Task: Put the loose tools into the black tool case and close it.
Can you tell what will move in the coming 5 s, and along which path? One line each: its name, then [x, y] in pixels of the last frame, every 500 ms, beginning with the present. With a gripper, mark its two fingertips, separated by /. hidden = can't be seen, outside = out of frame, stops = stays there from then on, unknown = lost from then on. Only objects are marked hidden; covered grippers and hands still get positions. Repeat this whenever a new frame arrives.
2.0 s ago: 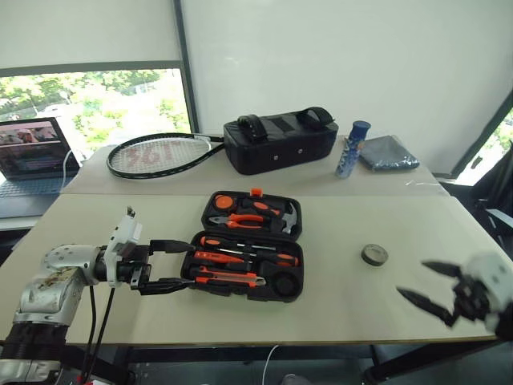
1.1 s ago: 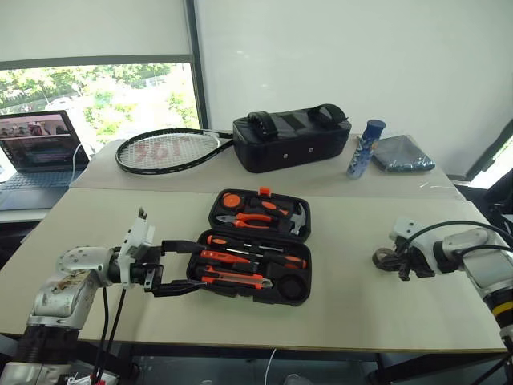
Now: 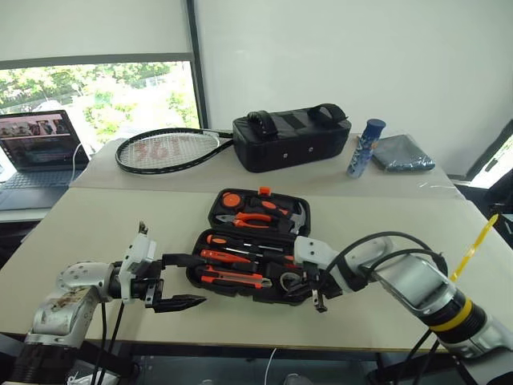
roll of black tape: [292, 282] [293, 286] [293, 286] [297, 299] [304, 316] [303, 321] [304, 321] [304, 321] [301, 318] [302, 301] [303, 314]
black tool case with orange latch: [254, 248] [254, 248] [254, 248] [254, 259] [255, 275] [253, 278] [254, 278] [255, 278] [252, 276] [255, 251] [256, 256]
left gripper: [208, 261]/[207, 299] [197, 244]/[204, 277] [191, 248]/[192, 255] [191, 266]/[190, 272] [186, 283]/[186, 291] [182, 268]/[185, 274] [204, 243]/[202, 248] [214, 246]/[212, 250] [204, 240]/[203, 245] [201, 223]/[201, 228] [193, 229]/[194, 234]
right gripper: [289, 286]/[285, 295] [292, 258]/[290, 283] [308, 260]/[308, 266] [314, 274]/[314, 279] [326, 290]/[324, 298] [341, 277]/[336, 289] [315, 245]/[314, 248] [302, 246]/[302, 250] [305, 245]/[305, 249] [311, 229]/[311, 233] [318, 237]/[318, 242]

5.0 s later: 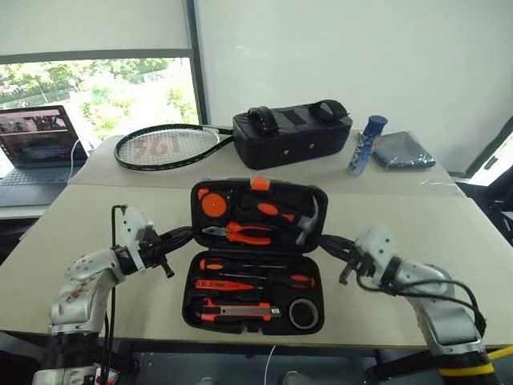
roll of black tape: [303, 314] [311, 326] [309, 331] [309, 334] hidden hidden hidden hidden hidden hidden hidden
black tool case with orange latch: [256, 256] [259, 274] [259, 282] [256, 307] [251, 311] [258, 297] [266, 280] [271, 265] [269, 265] stops
left gripper: [193, 229]/[194, 234] [192, 249]/[199, 262] [192, 251]/[207, 290] [180, 258]/[182, 298] [170, 288]/[173, 307] [190, 279]/[191, 288] [203, 264]/[203, 270] [221, 240]/[220, 243] [242, 241]/[241, 244] [263, 241]/[262, 244] [265, 243]/[264, 246]
right gripper: [318, 237]/[318, 242] [325, 249]/[313, 268] [330, 251]/[318, 286] [349, 270]/[345, 306] [345, 308]/[344, 328] [336, 296]/[335, 304] [339, 276]/[339, 281] [339, 278]/[339, 280] [308, 288]/[308, 291] [277, 299]/[277, 302] [273, 298]/[273, 301]

